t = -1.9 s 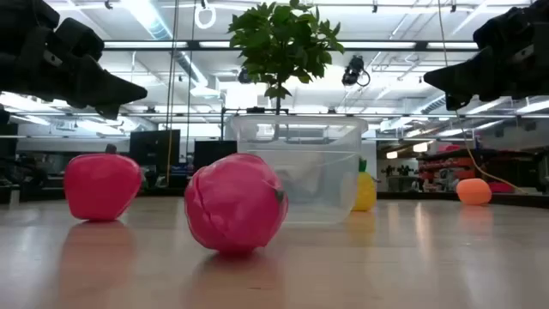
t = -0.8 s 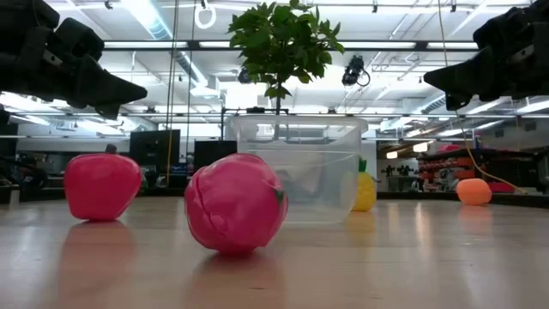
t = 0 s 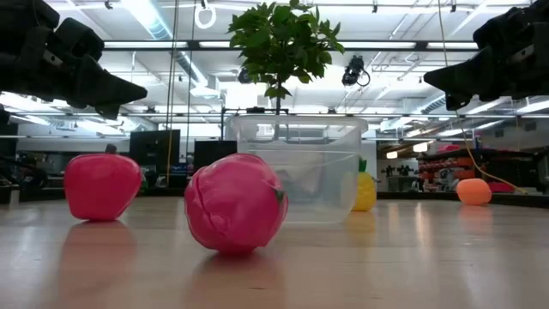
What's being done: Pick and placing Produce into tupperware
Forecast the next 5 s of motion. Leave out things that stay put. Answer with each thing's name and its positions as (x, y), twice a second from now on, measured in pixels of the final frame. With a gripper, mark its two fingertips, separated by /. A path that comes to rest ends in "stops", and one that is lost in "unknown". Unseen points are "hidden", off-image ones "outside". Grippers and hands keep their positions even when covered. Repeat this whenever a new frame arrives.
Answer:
robot's left gripper: (146, 97)/(144, 96) (146, 97)/(144, 96) (146, 97)/(145, 96) (147, 92)/(145, 90) (151, 37)/(151, 36) outside outside outside outside outside (97, 28)/(110, 25)
robot's right gripper: (423, 80)/(421, 81) (423, 81)/(421, 81) (423, 81)/(421, 81) (423, 81)/(421, 81) (423, 81)/(421, 81) (423, 51)/(422, 53) outside outside outside outside (397, 4)/(399, 5)

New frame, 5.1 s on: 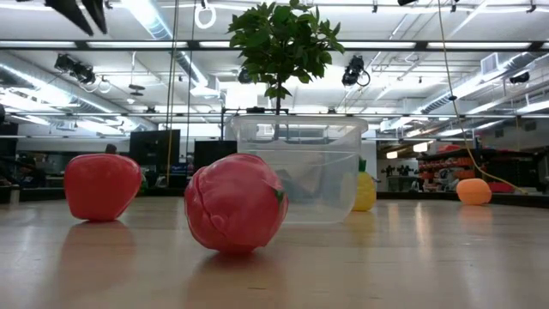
robot's left gripper: (95, 39)/(108, 38) (130, 91)/(141, 91) (152, 115)/(165, 115) (161, 127)/(173, 128) (140, 156)/(150, 156) (123, 161)/(133, 163) (134, 161)/(142, 163) (155, 158)/(162, 157) (140, 160)/(161, 160) (138, 171)/(167, 172) (118, 170)/(149, 176)
robot's right gripper: (397, 4)/(399, 5) (399, 7)/(400, 8) (400, 9)/(401, 10) (400, 15)/(401, 16) stops

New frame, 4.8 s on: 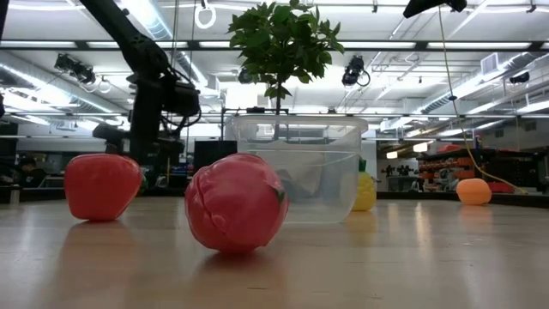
robot's left gripper: (120, 171)/(151, 176) (118, 170)/(149, 174) (118, 169)/(153, 173) (114, 172)/(150, 175) (116, 182)/(152, 185) (114, 178)/(147, 181) (122, 180)/(153, 181) (121, 182)/(152, 181) (122, 184)/(153, 183) (125, 182)/(148, 182) (135, 182)/(155, 183)

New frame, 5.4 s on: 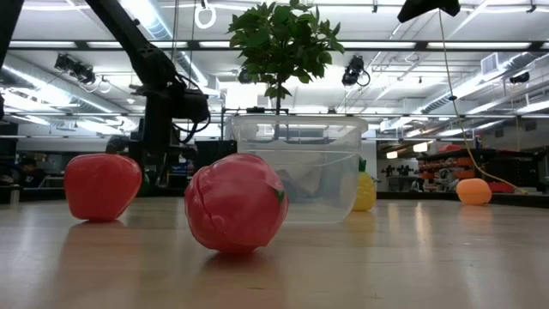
green toy watermelon: (136, 183) (141, 183) (142, 183) (142, 183) (142, 183) (142, 183) (142, 183) (144, 183) (153, 182) (167, 180) (182, 130)
robot's left gripper: (143, 179)/(159, 180) (134, 158)/(162, 160) (126, 170)/(160, 172) (122, 177)/(158, 178) (124, 182)/(159, 184) (122, 179)/(156, 182) (127, 183)/(154, 185) (129, 183)/(156, 185) (141, 187)/(169, 189) (151, 183)/(180, 187) (163, 138)/(195, 131)

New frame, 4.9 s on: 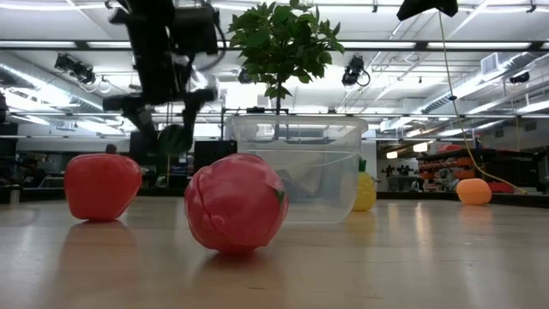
green toy watermelon: (175, 140) (225, 68) (257, 8) hidden hidden hidden hidden hidden hidden hidden hidden
robot's left gripper: (159, 145)/(191, 141) (214, 85)/(241, 57) (255, 15)/outside outside (271, 19)/outside (292, 54)/(309, 22) (285, 57)/(302, 27) (285, 57)/(302, 26) (285, 57)/(301, 26) outside outside
robot's right gripper: (397, 18)/(399, 20) (397, 18)/(399, 20) (397, 18)/(399, 21) (397, 17)/(399, 20) (406, 22)/(408, 25) (484, 65)/(486, 67) (496, 83)/(498, 85) (490, 81)/(492, 84) (487, 80)/(489, 82) (407, 64)/(408, 68) (411, 74)/(413, 78)

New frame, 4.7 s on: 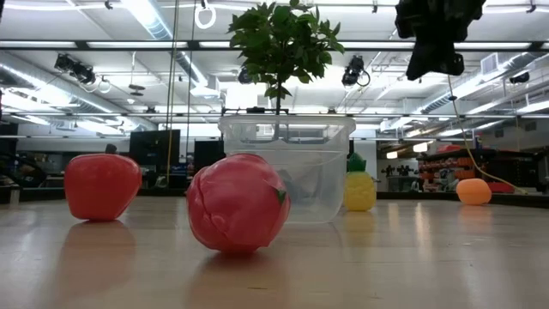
robot's left gripper: outside outside outside outside outside outside (85, 70)/(76, 60) (123, 122)/(101, 93) (132, 152)/(107, 132) (132, 170)/(106, 158) (123, 197)/(89, 196)
robot's right gripper: (408, 77)/(409, 80) (418, 72)/(419, 75) (422, 61)/(424, 65) (430, 64)/(431, 68) (427, 67)/(429, 71) stops

